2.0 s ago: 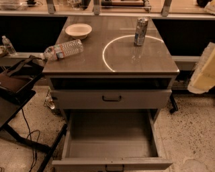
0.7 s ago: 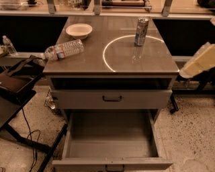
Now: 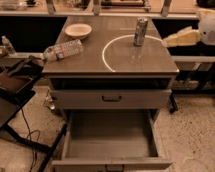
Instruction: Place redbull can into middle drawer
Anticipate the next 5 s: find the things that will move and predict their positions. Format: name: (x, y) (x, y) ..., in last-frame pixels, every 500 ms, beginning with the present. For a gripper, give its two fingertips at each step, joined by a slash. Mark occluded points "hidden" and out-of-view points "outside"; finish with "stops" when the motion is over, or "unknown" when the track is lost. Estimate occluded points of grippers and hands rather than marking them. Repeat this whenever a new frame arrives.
robot gripper with yellow fingers: (164, 44)/(163, 41) (160, 34)/(160, 31) (156, 24)/(158, 22) (150, 18)/(155, 15) (140, 19)/(152, 12) (135, 25)/(149, 18) (132, 29)/(145, 21) (130, 29)/(142, 22) (132, 27)/(139, 22) (133, 25)/(138, 22) (133, 24)/(137, 20)

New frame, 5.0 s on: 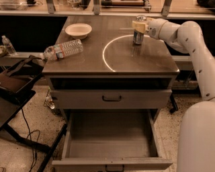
silver and blue Red Bull can: (140, 30) (147, 24) (164, 17) (179, 40) (188, 69) (190, 93) (184, 99) (164, 122) (148, 130) (142, 129) (125, 126)
robot gripper with yellow fingers: (133, 24)/(137, 20) (139, 18)/(144, 14) (155, 10)/(160, 5) (168, 34)/(174, 28) (177, 64)/(181, 57) (179, 88)/(183, 81) (175, 95)/(178, 87) (157, 121)/(160, 110) (140, 129)/(142, 119) (135, 129)/(137, 119) (118, 126)/(119, 118)

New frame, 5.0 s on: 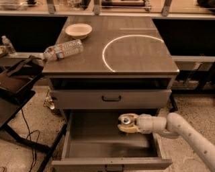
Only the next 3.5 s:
silver and blue Red Bull can: (125, 126) (115, 129) (105, 133) (97, 135) (95, 136) (92, 137) stops
robot gripper with yellow fingers: (118, 126)/(119, 118) (109, 131)/(109, 122) (99, 136)/(100, 127) (91, 140)/(92, 131) (89, 141)/(89, 132) (86, 142)/(86, 133) (84, 142)/(85, 133) (84, 143)/(84, 132)

